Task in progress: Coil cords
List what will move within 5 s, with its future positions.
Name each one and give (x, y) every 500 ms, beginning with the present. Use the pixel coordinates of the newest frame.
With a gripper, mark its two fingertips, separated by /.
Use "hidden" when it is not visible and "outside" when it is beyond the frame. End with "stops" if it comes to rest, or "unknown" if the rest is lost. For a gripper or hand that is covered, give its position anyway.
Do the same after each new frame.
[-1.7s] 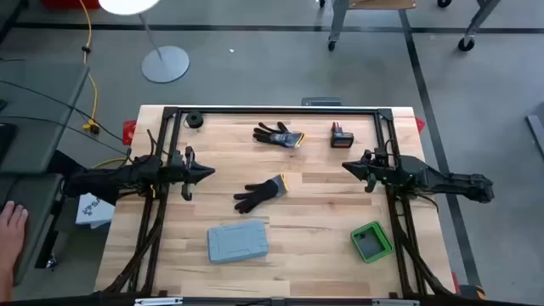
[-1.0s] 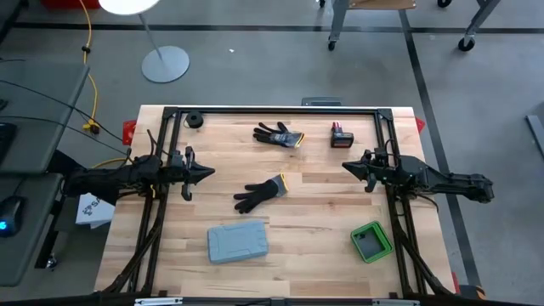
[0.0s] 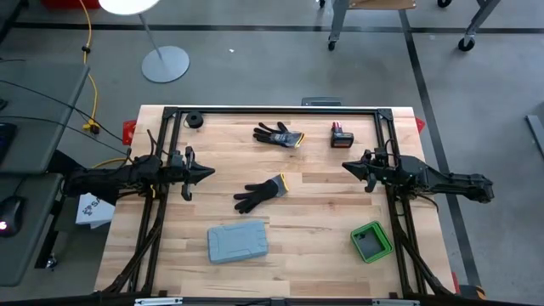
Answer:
black cord spool: (195, 120) (195, 120) (195, 120) hidden hidden (195, 120) (195, 120) (195, 120) (196, 122) (206, 133) (218, 145)
thin black cord: (190, 123) (190, 123) (190, 123) hidden hidden (190, 123) (190, 123) (190, 123) (192, 125) (198, 134) (208, 144)
robot's left gripper: (215, 172)/(215, 172) (215, 171)/(215, 171) (208, 146)/(208, 146) (249, 135)/(249, 135) (245, 121)/(245, 121) (196, 115)/(200, 115) (190, 113)/(200, 110) (195, 120)/(204, 117) (192, 114)/(201, 112) (197, 124)/(206, 122) (220, 147)/(230, 147)
robot's right gripper: (341, 164)/(341, 164) (341, 164)/(341, 164) (341, 164)/(341, 164) (341, 164)/(341, 164) (371, 126)/(371, 126) (309, 122)/(309, 122) (301, 107)/(306, 105) stops

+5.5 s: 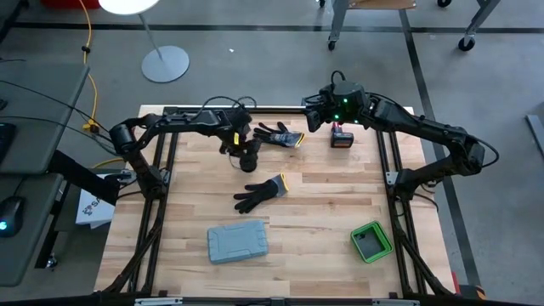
black cord spool: (248, 163) (248, 163) (248, 163) (248, 163) (249, 160) (255, 145) (262, 100) (268, 72) (275, 78) (279, 82) (274, 90)
thin black cord: (237, 162) (236, 160) (236, 160) (236, 161) (238, 160) (244, 149) (263, 112) (278, 87) (282, 90) (285, 91) (286, 94)
robot's left gripper: (248, 158)/(256, 157) (242, 146)/(248, 150) (241, 155)/(247, 158) (241, 156)/(246, 158) (242, 162)/(246, 163) (251, 144)/(253, 144) (261, 85)/(262, 86) (265, 72)/(265, 74) (270, 77)/(271, 78) (276, 80)/(276, 82) (270, 87)/(270, 89)
robot's right gripper: (301, 111)/(305, 108) (298, 116)/(302, 113) (298, 116)/(302, 112) (298, 116)/(302, 112) (298, 115)/(302, 112) (296, 115)/(299, 112) (288, 111)/(290, 107) (278, 100)/(280, 93) (279, 96)/(282, 89) (278, 98)/(280, 94) (286, 98)/(286, 98)

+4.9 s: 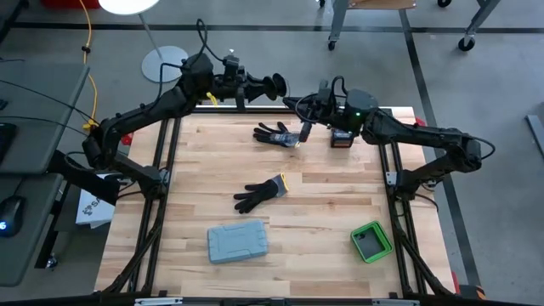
black cord spool: (275, 87) (264, 114) (288, 157) (287, 164) (285, 167) (281, 167) (276, 166) stops
thin black cord: (286, 93) (282, 102) (295, 116) (317, 104) (320, 95) (312, 86) (320, 86) (338, 98) stops
robot's left gripper: (271, 85)/(272, 87) (262, 105)/(263, 110) (251, 107)/(254, 114) (260, 141)/(262, 147) (263, 159)/(267, 163) (257, 162)/(261, 165) (248, 136)/(252, 140) (231, 146)/(236, 150) (270, 146)/(274, 150) (279, 152)/(284, 156) (280, 154)/(285, 158)
robot's right gripper: (283, 98)/(283, 98) (294, 97)/(294, 97) (304, 97)/(304, 97) (334, 60)/(334, 60) (354, 42)/(354, 42) (379, 24)/(379, 24) (390, 19)/(390, 19) stops

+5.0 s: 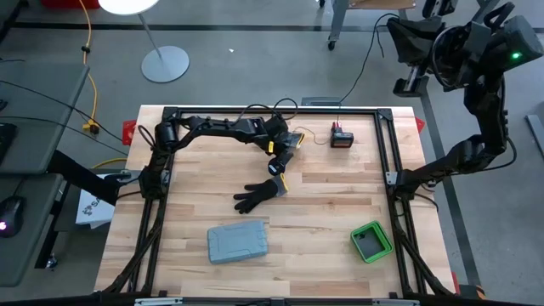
black cord spool: (276, 167) (272, 167) (283, 152) (286, 146) (286, 146) (286, 146) (287, 145) (286, 139) (284, 128) (286, 130) (296, 163)
thin black cord: (340, 97) (338, 98) (334, 108) (328, 135) (322, 145) (317, 151) (314, 158) (318, 169) (321, 169) (317, 164) (313, 160)
robot's left gripper: (280, 154)/(285, 158) (282, 159)/(282, 159) (288, 150)/(288, 150) (291, 141)/(291, 141) (291, 141)/(291, 141) (291, 140)/(291, 140) (293, 142)/(293, 142) (288, 126)/(288, 126) (276, 136)/(276, 136) (291, 128)/(291, 128) (291, 107)/(291, 107)
robot's right gripper: (389, 20)/(389, 20) (389, 20)/(389, 20) (370, 40)/(370, 40) (351, 100)/(351, 100) (339, 138)/(339, 138) (336, 168)/(336, 168) (320, 180)/(323, 174) (319, 159)/(322, 150) (312, 145)/(314, 136) (312, 150)/(313, 141) (304, 145)/(304, 136)

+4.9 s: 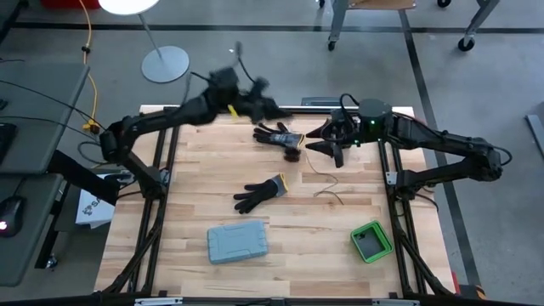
black cord spool: (292, 155) (314, 196) (316, 198) (318, 200) (318, 200) (318, 200) (317, 199) (309, 178) (305, 174) (311, 179) (319, 175)
thin black cord: (315, 163) (306, 149) (292, 130) (280, 114) (279, 113) (279, 113) (279, 113) (285, 138) (286, 157) (303, 153) (318, 139)
robot's left gripper: (292, 112)/(292, 112) (278, 70)/(278, 70) (256, 24)/(256, 24) (243, 5)/(243, 5) (240, 2)/(240, 2) (240, 1)/(240, 1) (242, 2)/(242, 2) (255, 55)/(256, 57) (243, 114)/(248, 119) (246, 159)/(250, 164) (259, 172)/(261, 179)
robot's right gripper: (305, 144)/(305, 135) (305, 140)/(305, 131) (305, 139)/(307, 129) (309, 184)/(308, 176) (305, 182)/(308, 175) (300, 180)/(303, 173) (300, 181)/(300, 181) (305, 167)/(305, 167) (313, 130)/(313, 130) (361, 70)/(361, 70) (363, 29)/(363, 29)

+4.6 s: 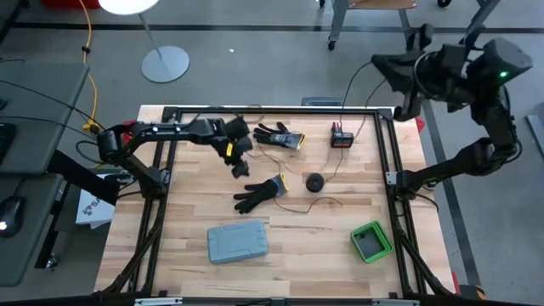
black cord spool: (314, 183) (321, 173) (323, 160) (320, 145) stops
thin black cord: (310, 149) (321, 135) (318, 141) (298, 170) (294, 180) (297, 186) stops
robot's left gripper: (244, 170)/(247, 176) (260, 169)/(262, 177) (269, 138)/(272, 146) (247, 79)/(250, 88) (257, 96)/(258, 102) (272, 114)/(275, 120) (286, 120)/(290, 126) (310, 122)/(316, 124) (316, 128)/(316, 129) (286, 95)/(286, 95) (268, 110)/(268, 110)
robot's right gripper: (370, 56)/(370, 56) (375, 12)/(375, 12) outside (319, 116)/(319, 116) (301, 187)/(301, 187) (313, 198)/(315, 195) (330, 173)/(340, 166) (324, 179)/(334, 174) (335, 155)/(338, 154) (331, 137)/(331, 137) (321, 132)/(321, 132)

